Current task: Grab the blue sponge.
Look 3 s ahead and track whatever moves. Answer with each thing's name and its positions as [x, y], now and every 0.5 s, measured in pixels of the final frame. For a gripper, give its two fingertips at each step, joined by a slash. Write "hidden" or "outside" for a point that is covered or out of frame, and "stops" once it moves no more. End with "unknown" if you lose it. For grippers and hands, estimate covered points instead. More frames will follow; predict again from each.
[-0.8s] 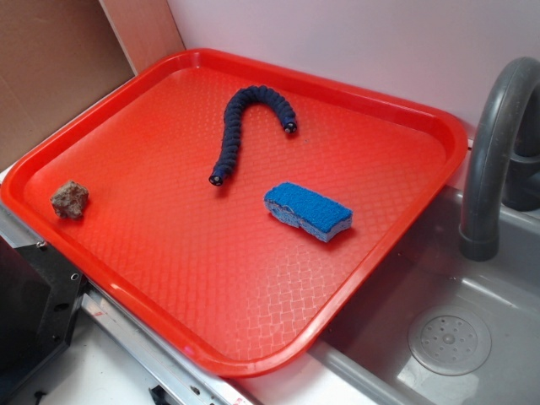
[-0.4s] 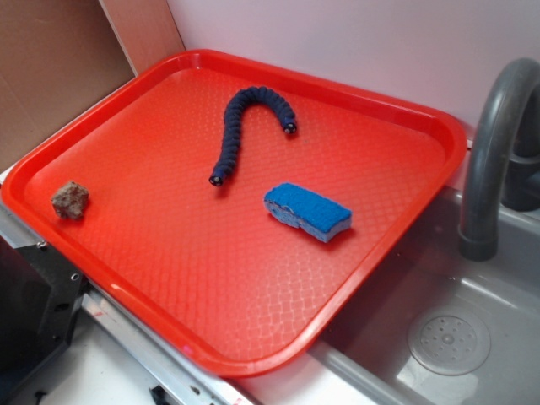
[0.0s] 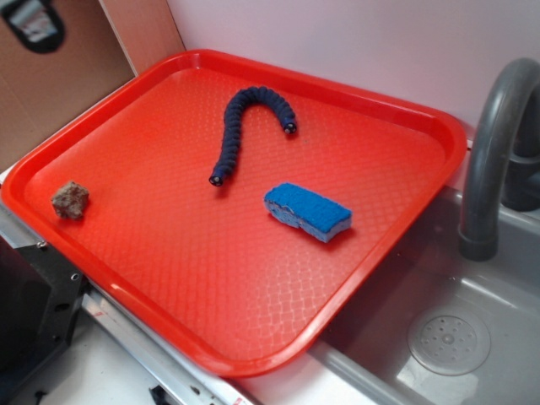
blue sponge: [308, 211] [308, 211] [308, 211] [308, 211] [308, 211] [294, 186] [245, 103]
robot's right gripper: outside/[66, 31] [215, 45]/[192, 100] [286, 112]/[244, 165] [313, 158]/[269, 210] [320, 188]/[280, 237] [312, 196]/[289, 229] [244, 94]/[240, 126]

